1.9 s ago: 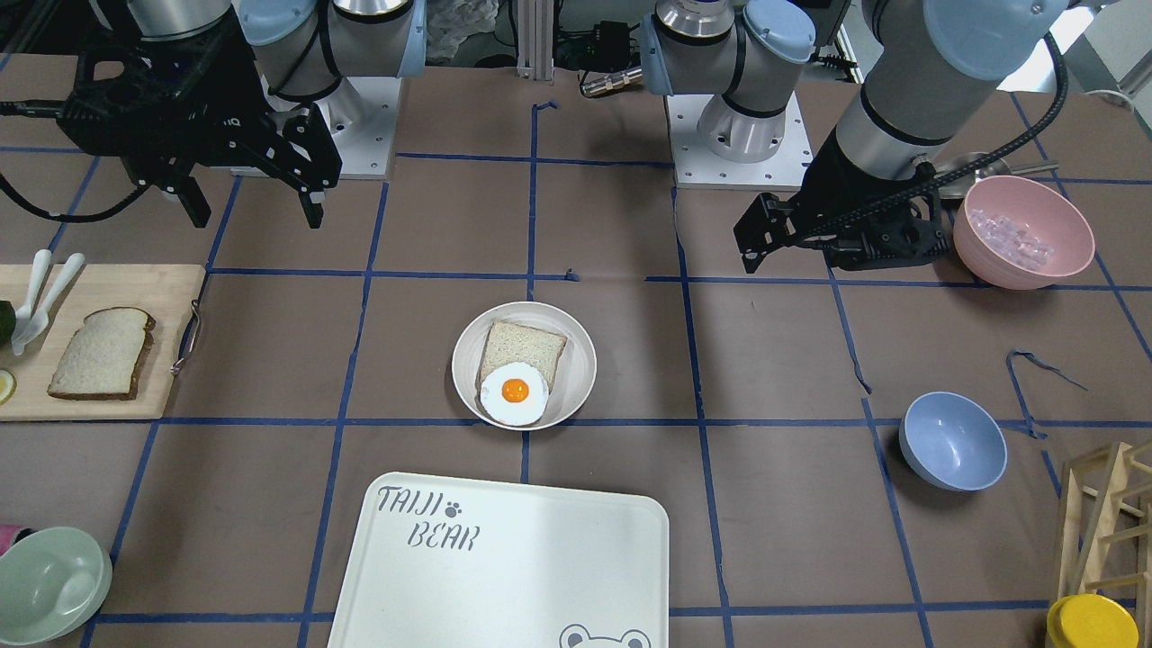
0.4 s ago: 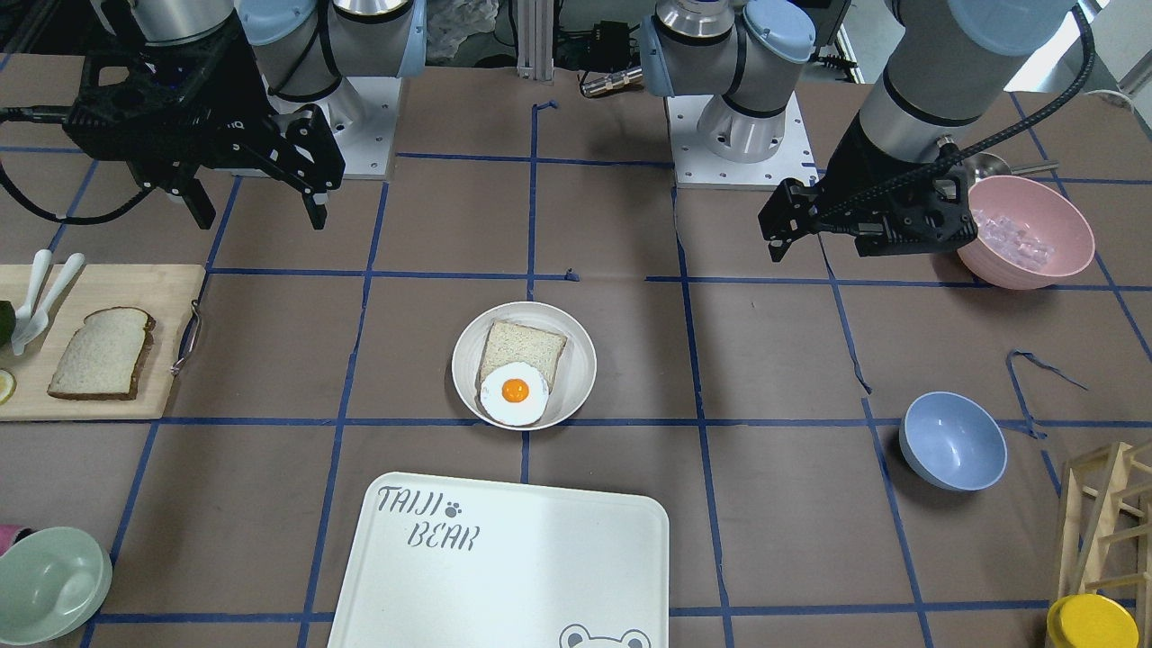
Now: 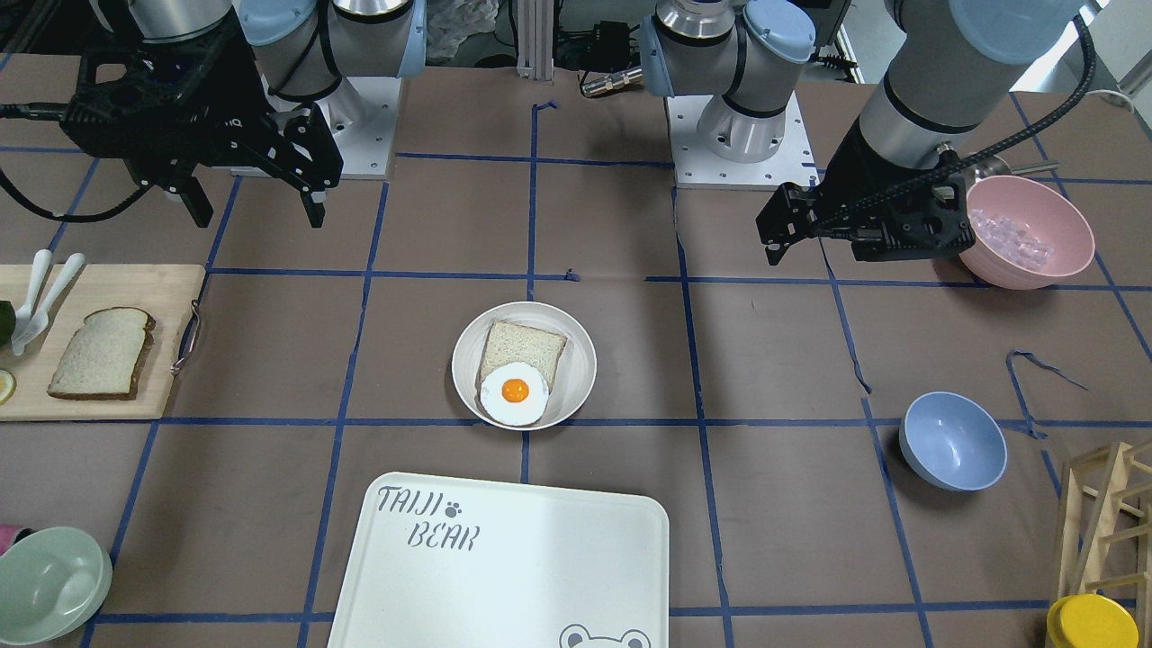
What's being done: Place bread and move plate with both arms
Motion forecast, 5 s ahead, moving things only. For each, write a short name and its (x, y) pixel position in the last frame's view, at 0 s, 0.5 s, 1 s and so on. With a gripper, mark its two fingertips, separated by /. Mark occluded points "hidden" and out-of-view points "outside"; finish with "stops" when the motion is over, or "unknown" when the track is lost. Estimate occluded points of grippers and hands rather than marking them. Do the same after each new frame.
robot's right gripper: (316, 221)/(213, 221) (323, 220)/(221, 221) (293, 235)/(193, 239) (217, 293)/(130, 285) (175, 339)/(101, 327) (177, 354)/(108, 346) (179, 343)/(137, 337) (176, 338)/(140, 334) (170, 337)/(141, 334) stops

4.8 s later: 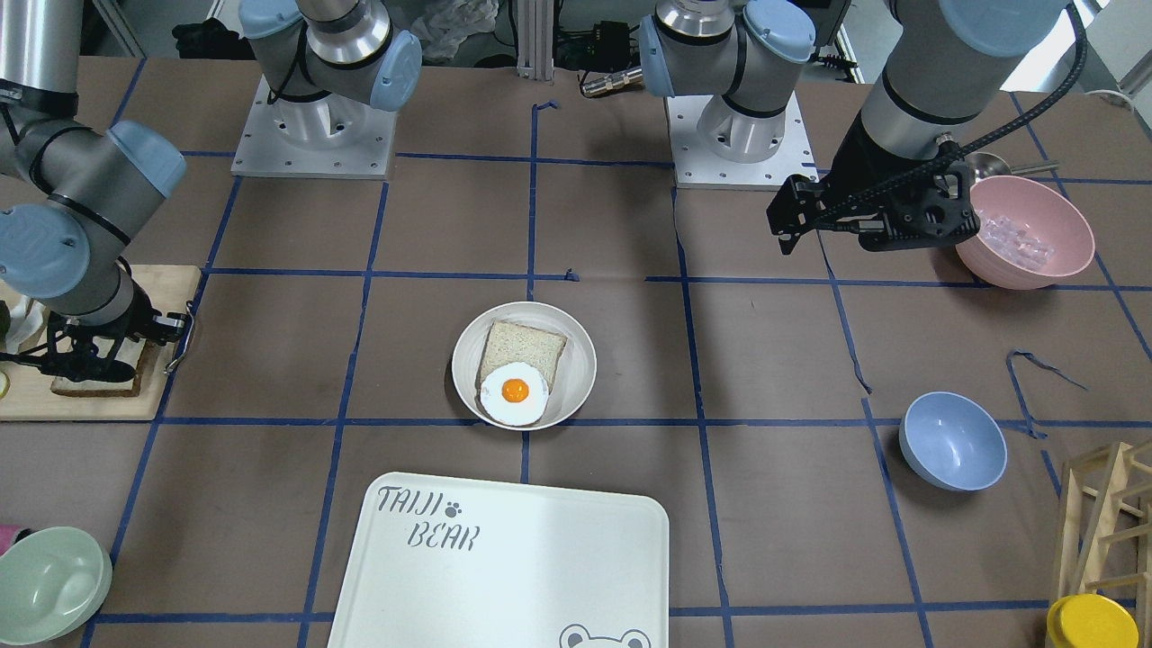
plain bread slice with brown crust: (103, 353) (103, 353) (105, 354) (111, 358) (118, 363) (204, 370) (373, 378) (427, 373) (481, 367) (516, 365) (520, 369)
robot's right gripper: (164, 337)/(139, 334) (161, 341)/(137, 338) (152, 340)/(148, 340) (142, 339)/(138, 338) (134, 331)/(130, 330) (230, 325)/(227, 325) (451, 343)/(447, 343) (543, 345)/(539, 344) (552, 336)/(549, 335) (553, 343)/(549, 341) (571, 350)/(537, 340)

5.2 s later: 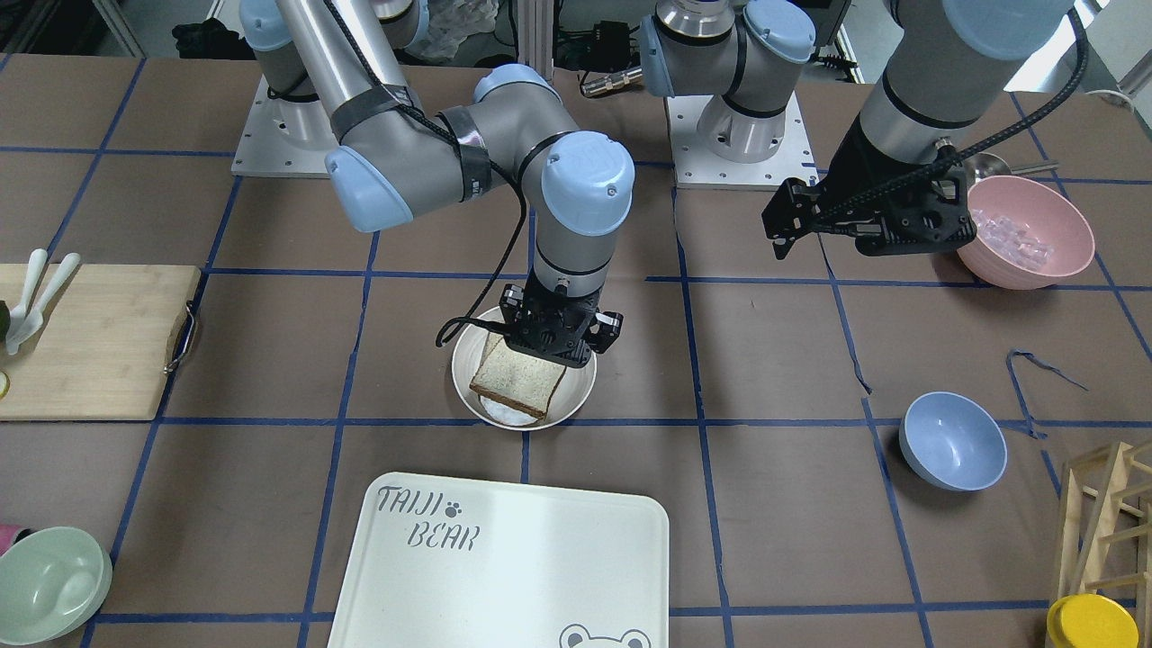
plain bread slice with brown crust: (522, 371) (522, 371) (522, 371) (522, 371) (522, 371) (522, 372) (521, 373) (520, 374) (530, 391) (526, 456) (514, 544)
round white plate: (524, 365) (524, 365) (524, 365) (524, 365) (524, 365) (524, 367) (525, 369) (525, 370) (536, 388) (532, 452) (519, 539)
pale sandwich base bread slice: (520, 360) (520, 360) (520, 360) (520, 360) (520, 360) (521, 361) (521, 363) (522, 365) (531, 382) (526, 446) (514, 533)
fried egg: (515, 392) (515, 392) (515, 392) (515, 392) (515, 392) (515, 394) (515, 396) (515, 397) (525, 418) (524, 488) (515, 583)
robot's left gripper: (859, 248)/(781, 252) (859, 264)/(781, 268) (800, 301)/(724, 300) (692, 352)/(629, 340) (644, 382)/(594, 368) (621, 398)/(581, 383) (600, 395)/(578, 386) (590, 393)/(586, 392) (611, 407)/(608, 405) (621, 451)/(618, 450) (611, 546)/(608, 545)
robot's right gripper: (570, 352)/(531, 341) (492, 337)/(418, 339) (422, 282)/(333, 298) (392, 254)/(301, 269) (331, 256)/(235, 260) (328, 247)/(233, 252) stops

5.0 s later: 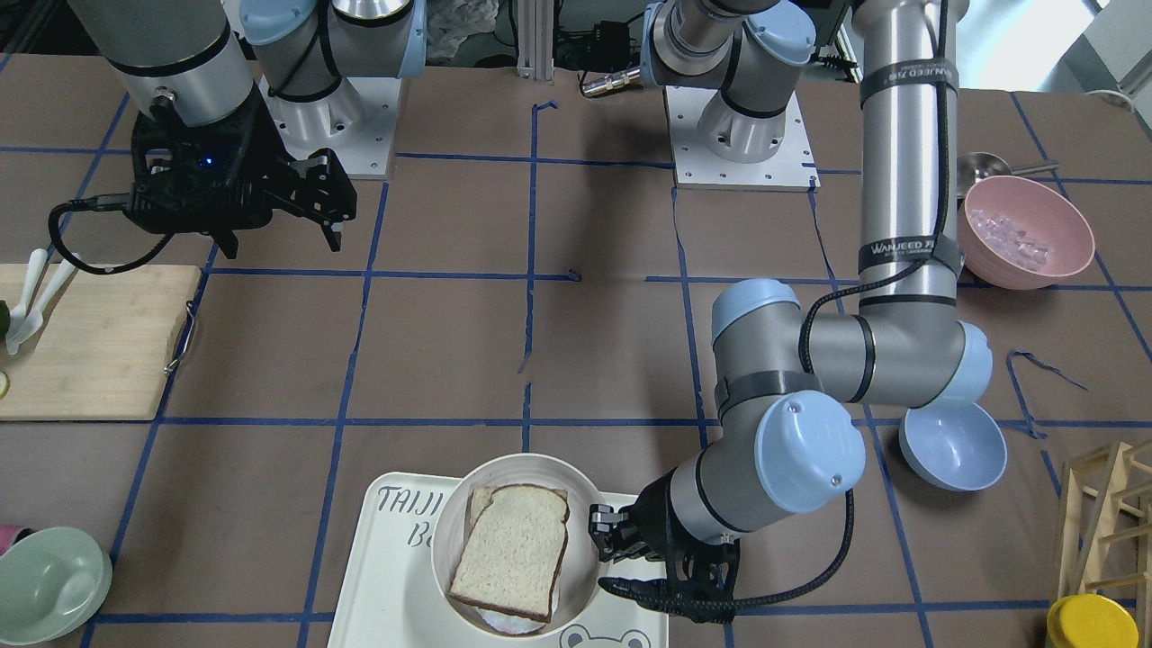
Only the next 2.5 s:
plain bread slice with brown crust: (513, 551) (507, 570) (500, 590) stops
round white plate: (518, 545) (513, 562) (507, 578) stops
pale sandwich base bread slice: (513, 540) (507, 559) (500, 578) stops
robot's left gripper: (609, 552)/(606, 551) (598, 590)/(595, 590) (634, 588)/(587, 581) (724, 531)/(648, 526) (818, 392)/(738, 392) (883, 303)/(803, 317)

